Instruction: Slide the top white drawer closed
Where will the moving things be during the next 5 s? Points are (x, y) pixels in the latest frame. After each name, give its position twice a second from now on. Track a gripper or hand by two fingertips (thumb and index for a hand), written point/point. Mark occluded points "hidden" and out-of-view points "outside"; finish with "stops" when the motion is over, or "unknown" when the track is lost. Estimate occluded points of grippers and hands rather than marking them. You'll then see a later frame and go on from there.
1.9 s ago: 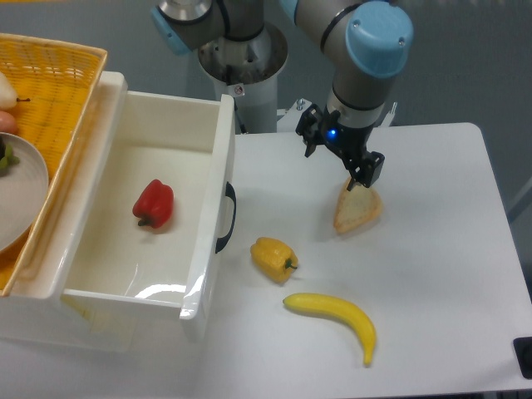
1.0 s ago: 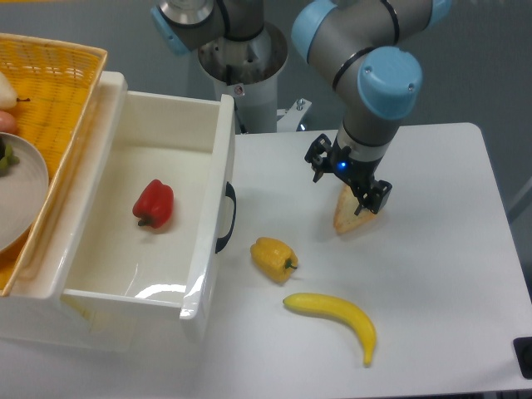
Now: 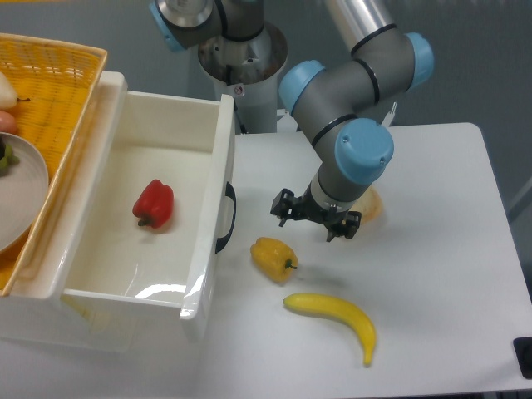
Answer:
top white drawer with black handle: (150, 209) (150, 209) (150, 209) (150, 209) (148, 209) (141, 211) (129, 210) (117, 209) stops
red bell pepper: (154, 204) (154, 204) (154, 204) (154, 204) (153, 204) (145, 205) (133, 205) (121, 203) stops
gripper: (328, 236)/(284, 222) (310, 243)/(268, 231) (295, 248)/(253, 235) (290, 250)/(247, 237) (285, 251)/(242, 237) (279, 250)/(236, 235) (266, 249)/(222, 234) (255, 247)/(210, 232) (258, 250)/(214, 235) (265, 253)/(220, 239) (257, 255)/(213, 240)

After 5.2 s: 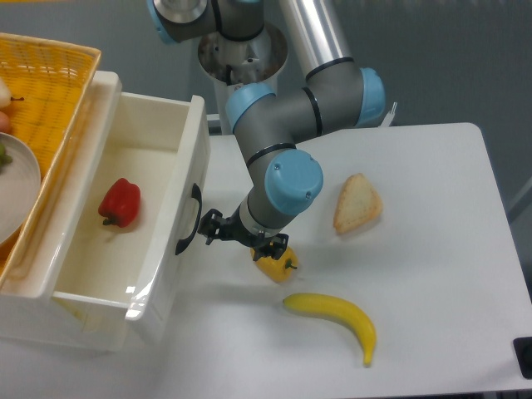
top white drawer with black handle: (117, 209) (112, 207) (102, 206) (91, 204) (80, 202) (70, 201) (63, 200) (59, 199) stops
red bell pepper: (121, 203) (115, 202) (106, 201) (95, 199) (85, 198) (77, 197) hidden hidden hidden hidden hidden
gripper: (253, 256)/(210, 241) (248, 255)/(204, 240) (238, 255)/(194, 238) (226, 253)/(182, 235) (213, 251)/(169, 232) (204, 250)/(160, 230) (196, 249)/(153, 229) (194, 250)/(150, 229) stops

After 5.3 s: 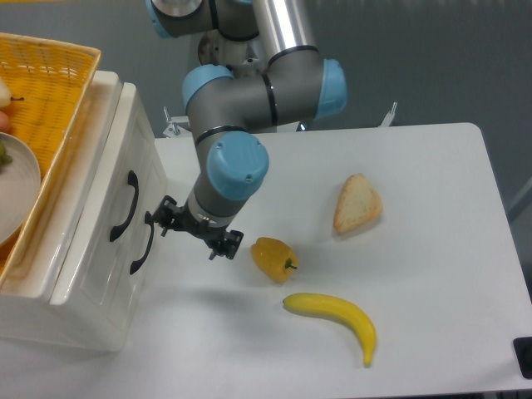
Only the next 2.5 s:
human hand: outside outside (3, 368)/(0, 350) (1, 359)/(0, 335) (47, 305)/(55, 275) (106, 244)/(125, 211)
gripper: (209, 255)/(165, 234) (248, 254)/(205, 230) (296, 243)/(255, 215) (319, 232)/(286, 197) (343, 218)/(314, 180) (358, 194)/(336, 153)

